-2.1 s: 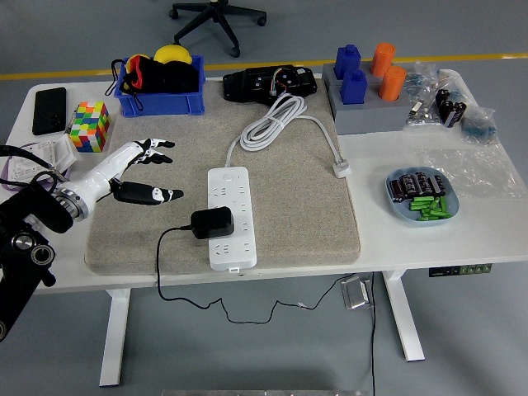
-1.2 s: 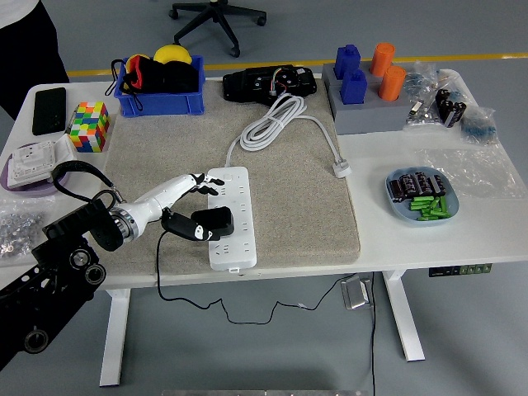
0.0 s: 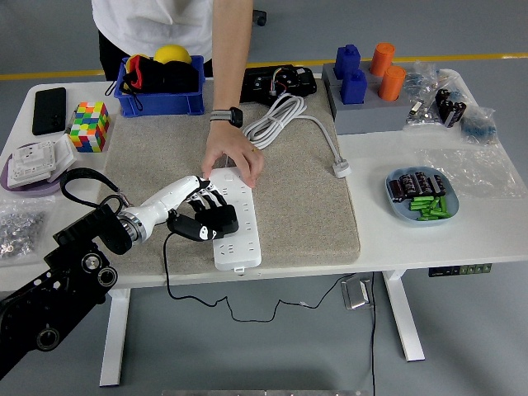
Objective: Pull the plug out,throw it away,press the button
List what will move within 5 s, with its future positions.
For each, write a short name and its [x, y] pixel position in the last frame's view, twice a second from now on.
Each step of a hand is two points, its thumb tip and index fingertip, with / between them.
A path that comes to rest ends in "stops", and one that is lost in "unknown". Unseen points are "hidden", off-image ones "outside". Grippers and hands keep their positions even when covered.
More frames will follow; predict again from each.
black power adapter plug: [216, 220] [200, 187] [163, 186] [164, 189] [160, 197] [156, 200] [156, 200] [156, 200] hidden hidden hidden
black and white robot hand: [223, 235]/[226, 205] [204, 201]/[205, 172] [170, 199]/[168, 172] [171, 200]/[169, 167] [176, 193]/[172, 145] [194, 179]/[193, 136] [217, 166]/[226, 140] [215, 172]/[231, 169] [215, 180]/[231, 179] stops
human hand with wristwatch on the right: [205, 177]/[249, 186] [207, 171]/[250, 186] [207, 163]/[248, 178] [222, 163]/[251, 175] stops
human hand on the left: outside outside [59, 8]/[53, 13] [101, 32]/[101, 40] [105, 38]/[104, 46] stops

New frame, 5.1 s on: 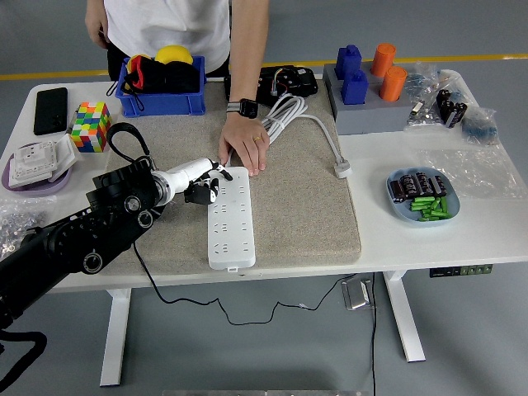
black and white robot hand: [216, 179]/[232, 180] [216, 174]/[231, 173] [216, 177]/[232, 176] [216, 180]/[232, 179] [214, 180]/[231, 179] [213, 179]/[229, 178] [213, 180]/[230, 179] [215, 175]/[232, 173] [204, 153]/[220, 145] [155, 138]/[156, 114] [91, 137]/[62, 101]
human hand with wristwatch on the right: [223, 164]/[252, 176] [222, 164]/[251, 175] [222, 164]/[251, 175] [222, 164]/[251, 175] [222, 164]/[250, 176] [221, 164]/[249, 176] [221, 164]/[249, 176] [221, 164]/[249, 176] [221, 164]/[249, 175] [217, 113]/[243, 122] [150, 34]/[165, 38]
human hand on the left: [108, 41]/[107, 49] [106, 42]/[106, 49] [106, 43]/[106, 49] [107, 43]/[106, 50] [107, 43]/[106, 50] [106, 44]/[105, 50] [106, 44]/[105, 51] [106, 45]/[105, 51] [103, 44]/[102, 51] [77, 32]/[77, 39] outside

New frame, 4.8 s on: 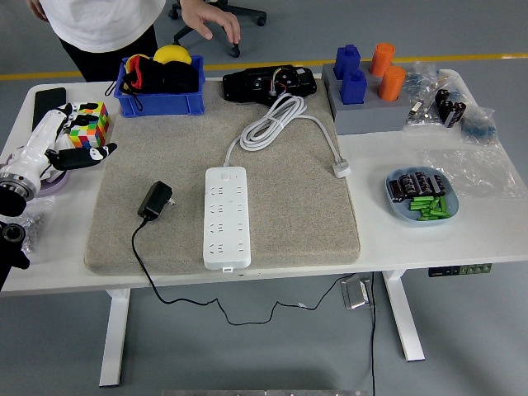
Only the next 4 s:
black and white robot hand: [116, 146]/[97, 105] [74, 132]/[39, 96] [63, 132]/[27, 90] [54, 134]/[22, 89] [48, 134]/[19, 88] [45, 131]/[17, 86] [41, 128]/[15, 81] stops
human hand with wristwatch on the right: [210, 38]/[232, 42] [120, 31]/[132, 36] outside outside outside outside outside outside outside

